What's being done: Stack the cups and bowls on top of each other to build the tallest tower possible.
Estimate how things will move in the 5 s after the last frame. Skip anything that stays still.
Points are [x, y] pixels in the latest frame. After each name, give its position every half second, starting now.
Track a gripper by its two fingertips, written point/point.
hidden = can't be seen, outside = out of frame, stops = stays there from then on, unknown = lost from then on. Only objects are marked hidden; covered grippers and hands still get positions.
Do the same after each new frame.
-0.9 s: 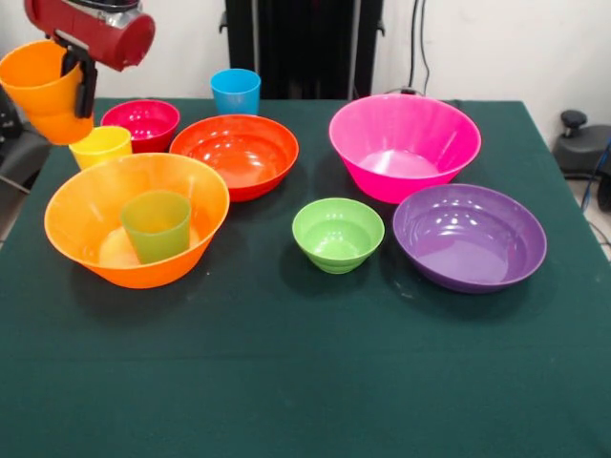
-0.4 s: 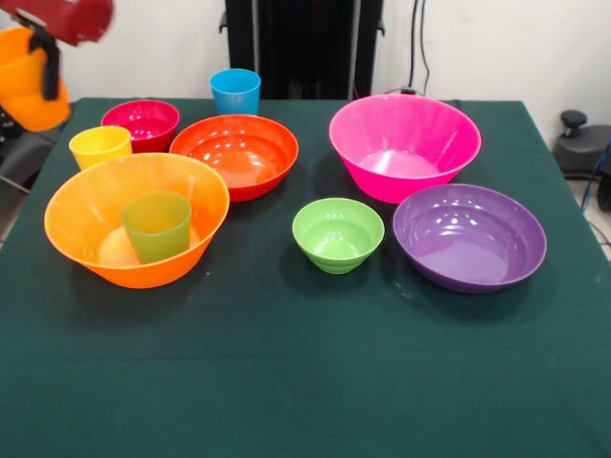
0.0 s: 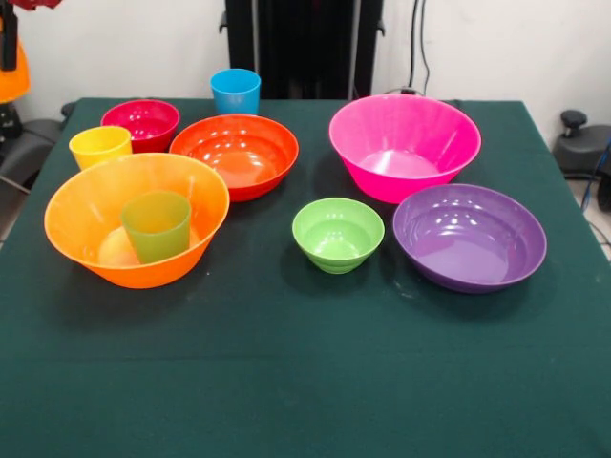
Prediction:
orange cup: [2, 59] [26, 61] [48, 96] [71, 126] [99, 145] [114, 161] [110, 166] [103, 163] [92, 152] [82, 136] [75, 137]
gripper: [3, 68]/[3, 68] [40, 77]/[40, 77] [78, 106]/[78, 106] [102, 145]/[102, 145] [134, 166]/[134, 166] [154, 182]/[154, 182] [138, 186]/[138, 186] [135, 184]/[135, 184] [124, 175]/[124, 175] [114, 156]/[114, 156] [105, 157]/[105, 157]

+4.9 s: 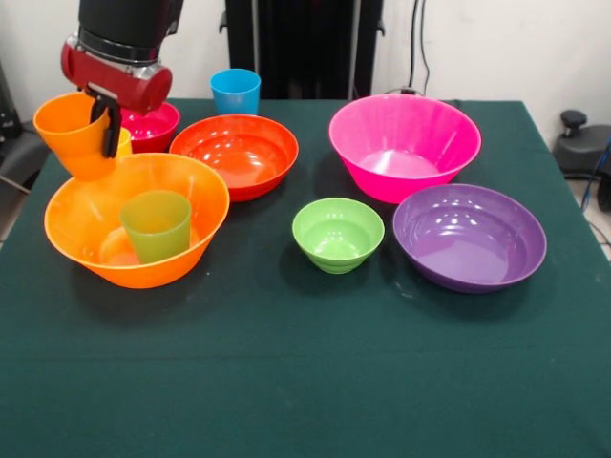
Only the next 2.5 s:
orange cup: [76, 135] [69, 143] [82, 160] [96, 175] [103, 184] [106, 191]
gripper: [108, 155]/[108, 155] [100, 165]/[100, 165] [114, 181]/[114, 181] [130, 192]/[130, 192] [133, 202]/[133, 202] [138, 207]/[138, 207]

